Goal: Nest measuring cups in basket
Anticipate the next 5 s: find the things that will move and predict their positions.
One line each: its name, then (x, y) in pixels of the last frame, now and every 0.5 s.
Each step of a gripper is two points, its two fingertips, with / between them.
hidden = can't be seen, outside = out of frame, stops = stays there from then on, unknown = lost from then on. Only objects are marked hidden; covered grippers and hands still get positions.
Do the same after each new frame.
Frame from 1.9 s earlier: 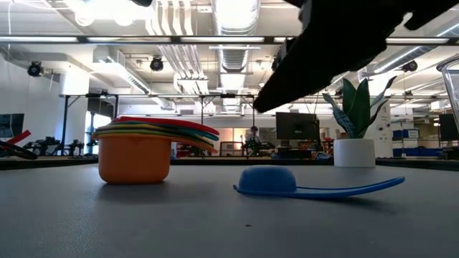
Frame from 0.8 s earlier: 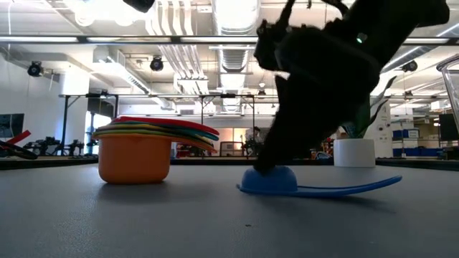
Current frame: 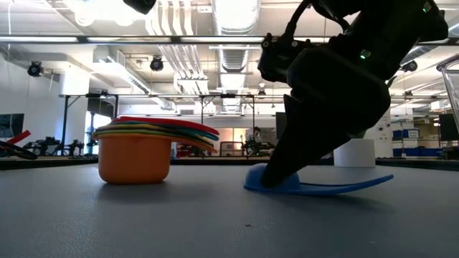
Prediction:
blue measuring cup: (301, 181) (280, 102) (255, 1) (257, 4) (259, 7) (263, 12) (239, 39) (216, 45) (214, 63) (217, 62) (221, 62)
robot's left gripper: outside outside outside outside (239, 4)/(240, 0) (236, 11)/(236, 11) (207, 49)/(208, 48) (180, 58)/(180, 57) (184, 73)/(184, 72) (189, 71)/(189, 71) (189, 70)/(190, 70)
robot's right gripper: (261, 182)/(267, 179) (242, 102)/(248, 113) outside outside/(238, 9) outside/(237, 11) outside/(237, 20) outside/(233, 37) (234, 29)/(241, 44) (232, 41)/(244, 28) (224, 74)/(237, 54) (231, 74)/(236, 64)

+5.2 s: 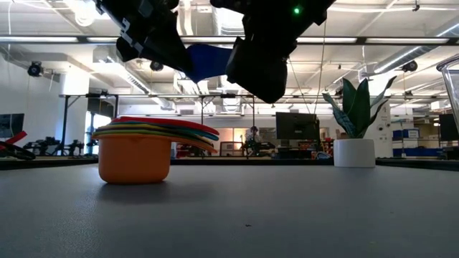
blue measuring cup: (222, 62) (222, 59) (225, 50) (226, 116) (227, 169) stops
stack of colorful nested measuring cups: (144, 148) (144, 148) (144, 148) (144, 148) (144, 148) (144, 148) (144, 148) (144, 148) (144, 148) (120, 147) (112, 148)
robot's left gripper: (189, 71)/(190, 69) (187, 72)/(190, 69) (189, 71)/(189, 71) (189, 71)/(189, 71) (189, 71)/(189, 71) (188, 71)/(188, 71) (186, 73)/(186, 73) (171, 98)/(171, 98) (165, 141)/(165, 141) (168, 140)/(168, 140) (178, 102)/(178, 102)
robot's right gripper: (232, 74)/(235, 68) (230, 78)/(230, 78) (236, 62)/(237, 62) (246, 68)/(247, 65) (253, 114)/(254, 112) (232, 151)/(235, 149) (234, 153)/(238, 151) (241, 157)/(244, 155) (245, 142)/(248, 140) (255, 109)/(258, 109) (247, 110)/(247, 110)

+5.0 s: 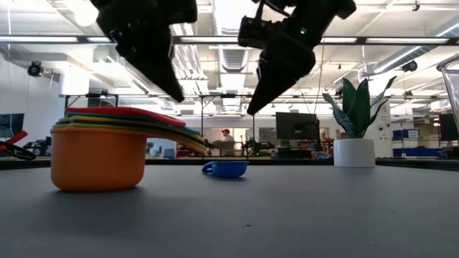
blue measuring cup: (227, 169) (227, 169) (224, 169) (222, 169) (203, 170) (203, 170) (196, 170) (189, 169) (183, 169) (182, 169) (184, 164)
robot's left gripper: (178, 102)/(178, 102) (175, 85)/(175, 85) (165, 58)/(165, 58) (171, 53)/(171, 53) (171, 50)/(171, 50) (167, 48)/(167, 48) (163, 41)/(163, 41) (162, 42)/(162, 42) stops
robot's right gripper: (247, 110)/(247, 110) (232, 110)/(233, 115) (254, 154)/(257, 153) (236, 177)/(240, 176) (227, 168)/(226, 171) (223, 144)/(218, 140) (223, 159)/(211, 150) (222, 176)/(208, 164) (196, 162)/(183, 156) (205, 178)/(192, 170) (208, 179)/(202, 175)

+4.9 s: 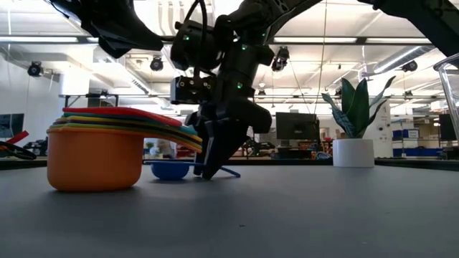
blue measuring cup: (182, 169) (191, 145) (182, 100) (153, 60) (131, 72) (132, 84) (126, 117) (126, 117) (126, 117) (125, 117) (122, 118)
robot's left gripper: (161, 45)/(161, 45) (166, 42)/(166, 42) (147, 49)/(147, 49) (143, 54)/(143, 54) (146, 50)/(146, 50) stops
robot's right gripper: (206, 178)/(198, 173) (224, 171)/(220, 169) (209, 107)/(208, 111) (156, 38)/(160, 52) (143, 81)/(150, 93) (144, 92)/(152, 103) (143, 103)/(153, 117) (128, 59)/(144, 92) (130, 72)/(154, 104) (125, 136)/(154, 143) (137, 154)/(158, 152)

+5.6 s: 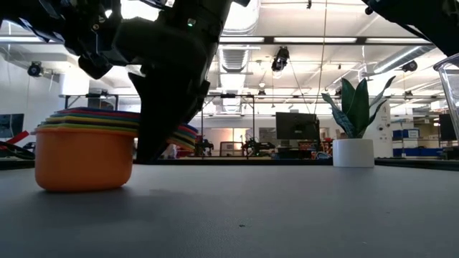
blue measuring cup: (118, 120) (125, 121) (131, 122) (144, 121) (146, 54) hidden hidden hidden hidden hidden hidden
stack of colorful nested measuring cups: (99, 148) (106, 148) (114, 148) (128, 148) (133, 82) (235, 16) (386, 0) hidden hidden hidden hidden
robot's left gripper: (145, 54)/(145, 54) (145, 57)/(145, 57) (145, 57)/(145, 57) (145, 57)/(145, 57) (146, 57)/(146, 57) (146, 56)/(146, 56) (147, 54)/(147, 54) (148, 52)/(148, 52) (148, 52)/(148, 52) (152, 61)/(152, 61) (152, 59)/(152, 59)
robot's right gripper: (148, 156)/(155, 154) (150, 156)/(156, 153) (171, 163)/(175, 160) (185, 160)/(187, 157) (191, 94)/(192, 97) (266, 1)/(264, 13) outside outside outside outside outside

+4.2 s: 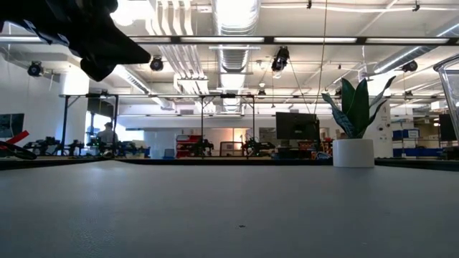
robot's left gripper: (148, 56)/(148, 56) (152, 61)/(152, 61) (154, 48)/(154, 48) outside outside outside (99, 9)/(99, 9) (99, 26)/(99, 26) (91, 30)/(91, 30) (92, 34)/(92, 34) (92, 34)/(92, 34)

